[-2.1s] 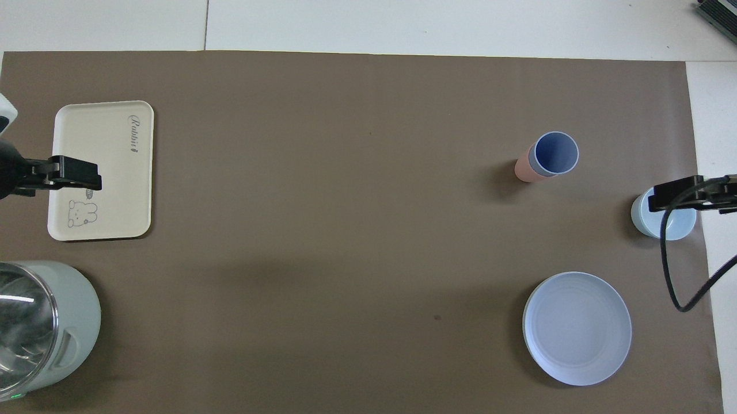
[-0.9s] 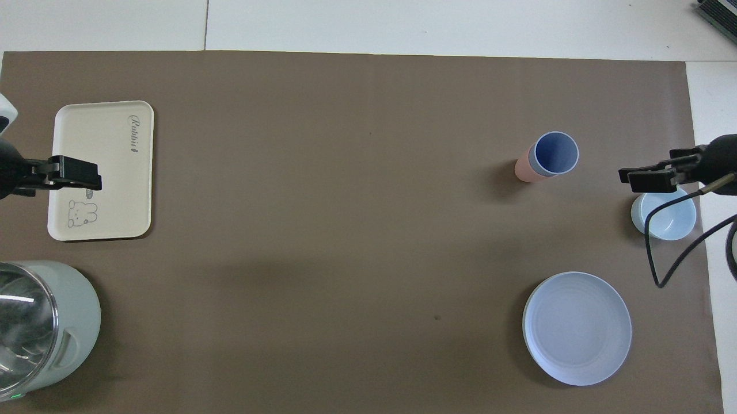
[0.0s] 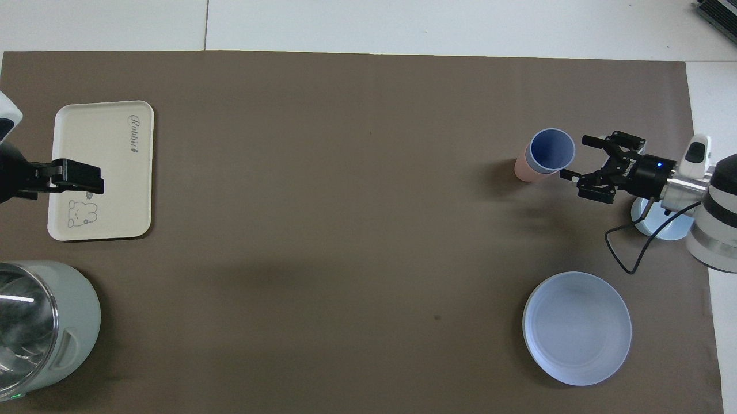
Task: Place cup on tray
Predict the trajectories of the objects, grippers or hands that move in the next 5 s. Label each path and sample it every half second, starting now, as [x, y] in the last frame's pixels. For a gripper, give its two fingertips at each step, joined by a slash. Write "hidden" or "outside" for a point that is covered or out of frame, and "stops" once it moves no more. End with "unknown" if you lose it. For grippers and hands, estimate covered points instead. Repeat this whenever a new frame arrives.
blue cup: [546, 154] [546, 154] [546, 154] [545, 155] [542, 153] [540, 131] [519, 132] [461, 145] [408, 175] stops
pink cup: [539, 160] [538, 160] [538, 160] [537, 160] [535, 159] [538, 136] [518, 144] [469, 155] [424, 183] stops
robot's left gripper: [96, 186]/[33, 192] [97, 206]/[32, 209] [96, 207]/[31, 208] [95, 207]/[30, 208] [92, 207]/[27, 209] [97, 208]/[32, 208] [147, 198]/[94, 205] [280, 149]/[244, 172] [359, 137]/[332, 160] [393, 165]/[369, 179] [383, 177]/[380, 179]
robot's right gripper: [582, 140]/[561, 170] [568, 145]/[549, 177] [563, 150]/[544, 182] [546, 145]/[525, 176] [539, 141]/[520, 168] [537, 123]/[515, 152] [510, 129]/[484, 161] [449, 152]/[420, 188] [429, 163]/[400, 202] stops

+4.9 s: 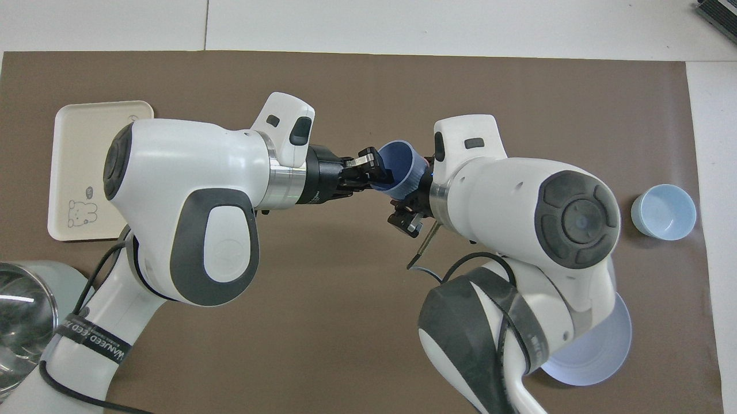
blue cup: [412, 175] [405, 173] [245, 95] [127, 100] [36, 137] [53, 147] [71, 151] stops
pink cup: [426, 183] [423, 183] [435, 174] [482, 140] [526, 118] [535, 127] [547, 144] [542, 147] stops
robot's left gripper: [384, 177]/[381, 179] [363, 154]/[360, 156] [211, 95]/[207, 97] [47, 104]/[43, 105] [1, 142]/outside [34, 153]/[31, 154] [45, 152]/[42, 153] [47, 148]/[37, 151] [46, 133]/[23, 139] [75, 122]/[46, 124] [110, 165]/[76, 159]
robot's right gripper: [426, 163]/[398, 201] [427, 161]/[399, 199] [446, 151]/[415, 187] [511, 106]/[478, 136] [532, 97]/[505, 123] [540, 111]/[517, 135] [554, 127]/[534, 152] [551, 129]/[530, 156] [552, 129]/[530, 158] [569, 113]/[545, 143] [598, 121]/[572, 154]

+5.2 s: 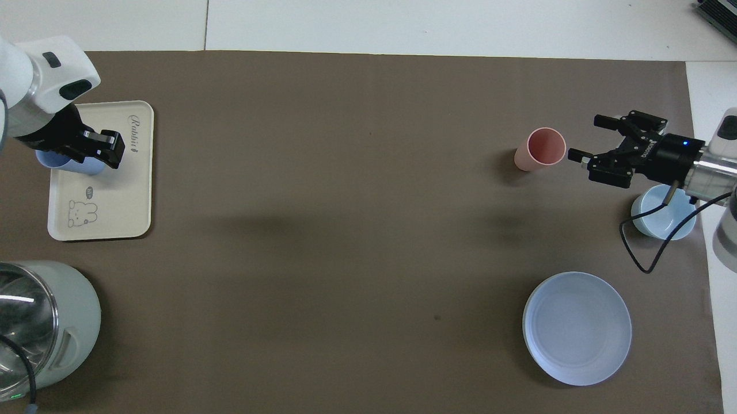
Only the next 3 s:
robot's left gripper: [91, 171]/[54, 165] [35, 183]/outside [53, 172]/[9, 168] [84, 172]/[43, 169] [111, 185]/[73, 182] [105, 195]/[60, 193] [99, 193]/[33, 189]
robot's right gripper: [599, 125]/[570, 156] [604, 156]/[558, 176] [689, 179]/[627, 189] [730, 199]/[664, 204] [727, 200]/[661, 205] [723, 200]/[656, 203] [723, 202]/[656, 202]

